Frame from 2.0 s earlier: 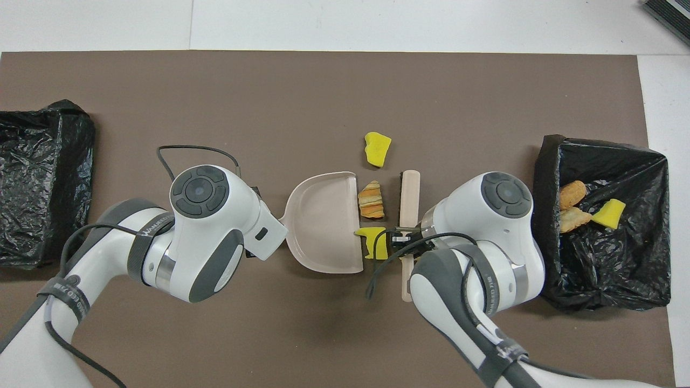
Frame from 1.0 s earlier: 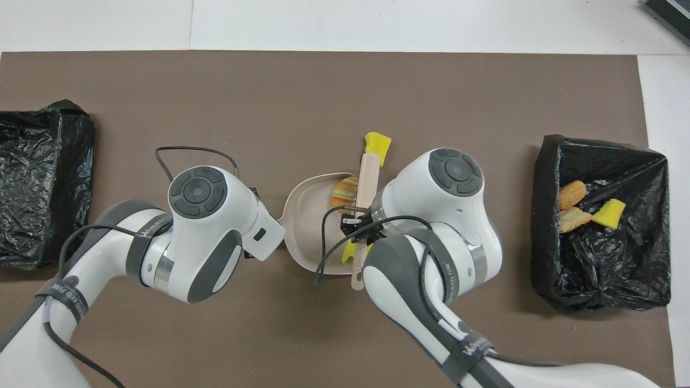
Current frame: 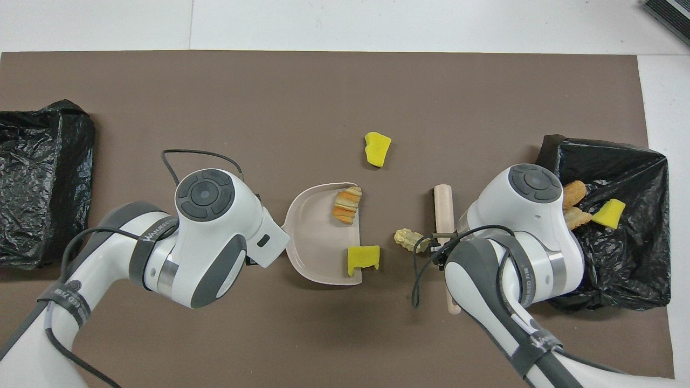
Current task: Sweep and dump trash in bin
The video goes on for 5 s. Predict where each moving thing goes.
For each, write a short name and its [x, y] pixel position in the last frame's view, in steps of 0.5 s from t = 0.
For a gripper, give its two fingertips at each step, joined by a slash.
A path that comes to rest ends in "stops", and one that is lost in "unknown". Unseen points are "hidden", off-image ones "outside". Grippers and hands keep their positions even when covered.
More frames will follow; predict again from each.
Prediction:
beige dustpan: [313, 235] [325, 239] [326, 238] [317, 225] [303, 204] [297, 188] [298, 184] [300, 182] [305, 179] stops
beige hand brush: [447, 248] [427, 247] [381, 238] [390, 225] [427, 212] [440, 201] [416, 189] [381, 198] hidden hidden [374, 209]
orange striped bread piece: [347, 204] [356, 208] [344, 206] [329, 193] [311, 172] [301, 157] [300, 155] [302, 154] [308, 151] stops
notched yellow sponge piece: [362, 259] [375, 261] [354, 266] [338, 252] [327, 228] [322, 210] [323, 204] stops
yellow sponge chunk: [376, 148] [376, 148] [376, 148] [376, 148] [376, 148] [376, 148] [374, 149] [347, 165] [328, 171] stops
pale bread scrap: [410, 239] [405, 234] [355, 230] [328, 218] [314, 197] [305, 181] [306, 176] [305, 176] [301, 178] stops
robot's left gripper: [265, 241]/[265, 228] [277, 251]/[275, 237] [278, 248]/[276, 234] [266, 236]/[263, 222] [255, 221]/[252, 208] [248, 210]/[243, 197] [252, 207]/[246, 194] [253, 208]/[248, 195] [260, 204]/[255, 191] [263, 200]/[258, 188] [242, 195]/[239, 182]
robot's right gripper: [454, 266]/[443, 266] [412, 264]/[402, 264] [367, 250]/[356, 249] [394, 242]/[383, 241] [434, 232]/[424, 233] [466, 217]/[455, 219] [428, 200]/[418, 202] [380, 218]/[369, 219] [349, 239]/[338, 238] [362, 237]/[349, 237] [389, 246]/[377, 245]

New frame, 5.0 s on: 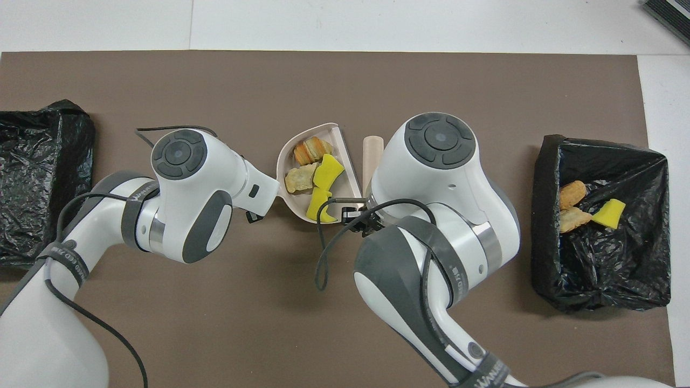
beige dustpan: [307, 177] [256, 165] [187, 155] [129, 166] [36, 185] [3, 186] [2, 166] [1, 151] hidden hidden [59, 159]
beige hand brush: [373, 208] [392, 237] [364, 258] [345, 284] [326, 317] [330, 315] stops
orange striped bread piece: [310, 149] [265, 135] [199, 121] [148, 130] [52, 146] [7, 152] [21, 153] [31, 154] [32, 154] hidden hidden
notched yellow sponge piece: [320, 206] [270, 193] [198, 188] [143, 201] [68, 218] hidden hidden [3, 209] [1, 211] hidden hidden
yellow sponge chunk: [328, 171] [280, 158] [211, 147] [158, 159] [59, 178] [8, 185] [24, 187] [35, 190] [31, 197] hidden hidden
pale bread scrap: [301, 178] [251, 164] [181, 155] [128, 164] [56, 178] hidden hidden [14, 178] [14, 181] hidden hidden
robot's left gripper: [245, 195]/[241, 182] [194, 179]/[191, 166] [119, 176]/[118, 162] [15, 193]/[15, 177] outside outside outside outside outside outside outside
robot's right gripper: [388, 244]/[376, 243] [401, 260]/[389, 259] [369, 282]/[357, 281] [333, 329]/[322, 329] [335, 337]/[323, 337] [337, 331]/[325, 330] [350, 301]/[324, 297] [427, 270]/[379, 258] [519, 225]/[463, 216] [565, 192]/[504, 189] [575, 188]/[514, 187]

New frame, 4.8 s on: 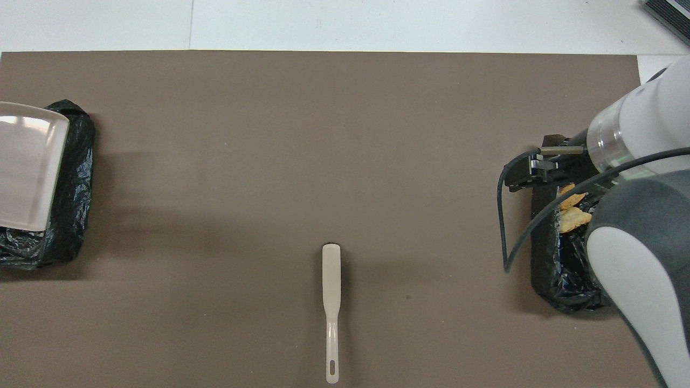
beige dustpan: [19, 166] [100, 152] [186, 140] [277, 133] [319, 142] [326, 148] stops
robot's left gripper: outside [18, 173]/[12, 157] [146, 178]/[133, 169] [272, 181]/[257, 178] [327, 183]/[313, 183] [321, 173]/[289, 176] [234, 147]/[188, 151] [132, 156]/[81, 152] [92, 178]/[38, 170] [88, 182]/[32, 173] [76, 185]/[17, 175]
robot's right gripper: [576, 187]/[515, 185] [575, 187]/[514, 189] [582, 187]/[522, 187] [613, 184]/[552, 180] [634, 184]/[573, 177] stops

